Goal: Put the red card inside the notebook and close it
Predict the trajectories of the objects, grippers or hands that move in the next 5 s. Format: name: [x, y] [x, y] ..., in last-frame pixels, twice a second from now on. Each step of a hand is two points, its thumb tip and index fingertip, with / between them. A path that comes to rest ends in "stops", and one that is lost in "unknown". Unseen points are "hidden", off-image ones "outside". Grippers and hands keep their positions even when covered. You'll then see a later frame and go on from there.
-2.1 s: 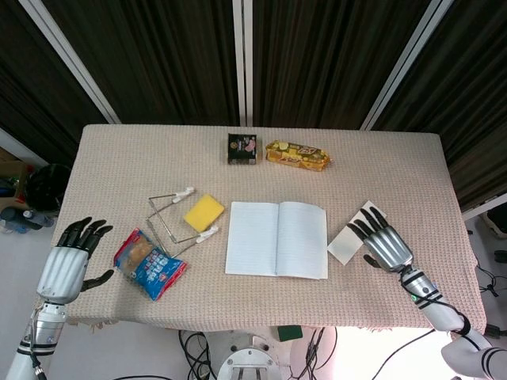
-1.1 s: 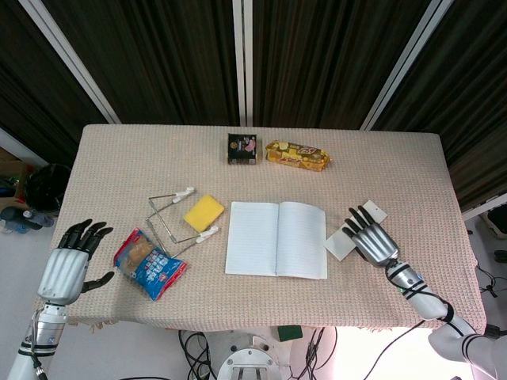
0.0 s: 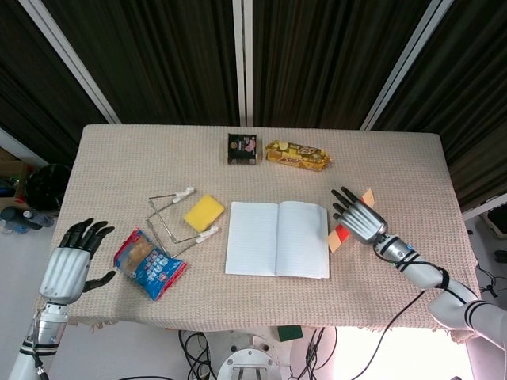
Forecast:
red card with tan ends: [351, 221] [345, 224] [346, 222] [349, 218] [363, 206] [283, 224] [258, 239] [261, 239] [260, 237] [255, 238] [255, 238]
left robot hand: [115, 272]/[114, 228] [111, 272]/[111, 228] [112, 273]/[111, 229] [114, 273]/[113, 229] [114, 273]/[113, 229] [108, 276]/[105, 232] [102, 279]/[98, 235] stops
right robot hand: [347, 227]/[334, 215] [347, 227]/[331, 206] [345, 226]/[331, 212] [347, 224]/[334, 212] [360, 214]/[347, 200] [280, 233]/[265, 226] [256, 246]/[242, 243] [258, 245]/[244, 243] [257, 245]/[242, 241] [254, 244]/[238, 239] [255, 240]/[238, 231]

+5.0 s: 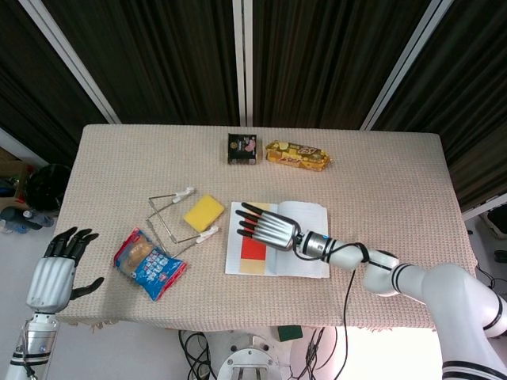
red card with tan ends: [255, 238] [255, 238] [255, 238] [265, 238] [266, 237] stops
left robot hand: [103, 279]/[99, 234] [104, 279]/[100, 235] [104, 279]/[99, 236] [105, 279]/[101, 235] [106, 279]/[102, 235] [106, 278]/[103, 235] [110, 277]/[108, 233] [115, 275]/[112, 231] [115, 276]/[113, 232] [111, 277]/[108, 234] [109, 278]/[105, 235]
right robot hand: [255, 240]/[238, 231] [255, 241]/[240, 231] [254, 242]/[239, 234] [264, 242]/[251, 234] [266, 242]/[254, 234] [265, 244]/[251, 236] [279, 240]/[264, 228] [321, 224]/[303, 201] [342, 232]/[325, 208] [328, 234]/[311, 209] [299, 244]/[278, 218]

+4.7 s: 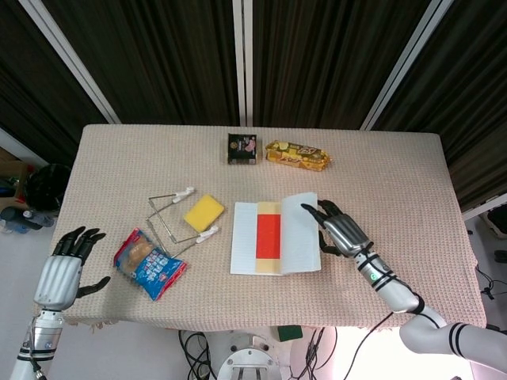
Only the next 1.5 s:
lined notebook: [276, 236] [262, 238] [258, 237] [258, 238]
right robot hand: [320, 232]/[302, 205] [284, 252]/[263, 227] [276, 257]/[255, 221] [296, 248]/[278, 206]

